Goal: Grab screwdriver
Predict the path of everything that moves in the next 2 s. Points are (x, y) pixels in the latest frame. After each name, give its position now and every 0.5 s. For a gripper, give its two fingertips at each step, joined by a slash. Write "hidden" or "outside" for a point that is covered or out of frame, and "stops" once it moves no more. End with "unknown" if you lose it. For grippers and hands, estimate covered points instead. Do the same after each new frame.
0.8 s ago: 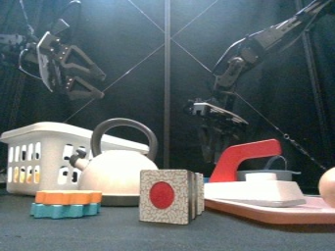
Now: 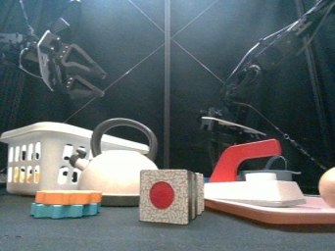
right gripper: (218, 177)/(234, 179) (216, 184)/(234, 185) (215, 189)/(233, 190) (218, 189)/(229, 191) (220, 190)/(226, 191)

